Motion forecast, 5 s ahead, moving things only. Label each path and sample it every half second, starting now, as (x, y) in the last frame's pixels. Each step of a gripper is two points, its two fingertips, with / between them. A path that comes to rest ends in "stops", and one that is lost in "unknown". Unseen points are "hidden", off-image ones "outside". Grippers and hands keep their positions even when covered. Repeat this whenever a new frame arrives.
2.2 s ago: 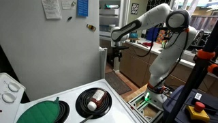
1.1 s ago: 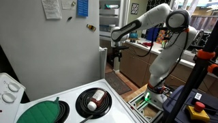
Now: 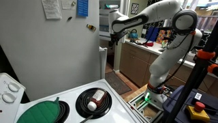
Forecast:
gripper: (117, 45)/(112, 49) (116, 44)/(111, 48) (113, 31)/(110, 36) (112, 25)/(109, 31) (111, 17)/(107, 23) (110, 8)/(106, 14) (111, 6)/(106, 13) (112, 3)/(107, 9) (111, 2)/(106, 7) (110, 3)/(105, 8) (108, 5)/(105, 8)

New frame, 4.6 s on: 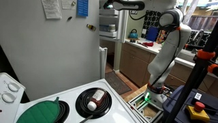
teal, red and white food packet: (112, 6) (112, 6) (112, 6) (112, 6) (112, 6) (111, 6) (110, 4) (111, 3) (110, 2) (109, 2) (108, 2)
gripper: (110, 3)/(105, 8) (108, 5)/(105, 8) (108, 4)/(104, 8) (108, 1)/(103, 6) (108, 3)/(105, 6) (107, 4)/(107, 4) outside outside outside outside outside

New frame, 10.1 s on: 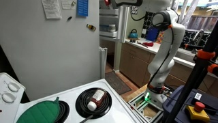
gripper: outside outside outside outside outside outside (111, 2)/(104, 3) (111, 4)/(105, 6) (114, 5)/(107, 7) (112, 2)/(106, 5) (109, 3)/(102, 5)

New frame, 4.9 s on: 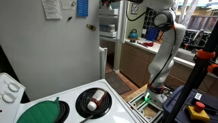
gripper: (110, 3)/(103, 5) (107, 5)/(101, 7) (109, 9)/(102, 11) (110, 9)/(104, 10) (111, 10)/(104, 10) (111, 9)/(104, 8) (111, 8)/(105, 7) (112, 9)/(105, 7) (112, 10)/(106, 8) (112, 10)/(107, 9) (111, 9)/(109, 9)

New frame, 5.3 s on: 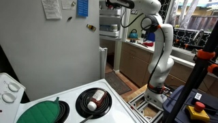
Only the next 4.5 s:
gripper: (113, 9)/(109, 9) (115, 10)/(108, 9) (114, 10)/(109, 9) (114, 10)/(107, 10) (113, 11)/(108, 11) (112, 11)/(109, 11) (112, 7)/(108, 7) (110, 1)/(106, 1) outside outside

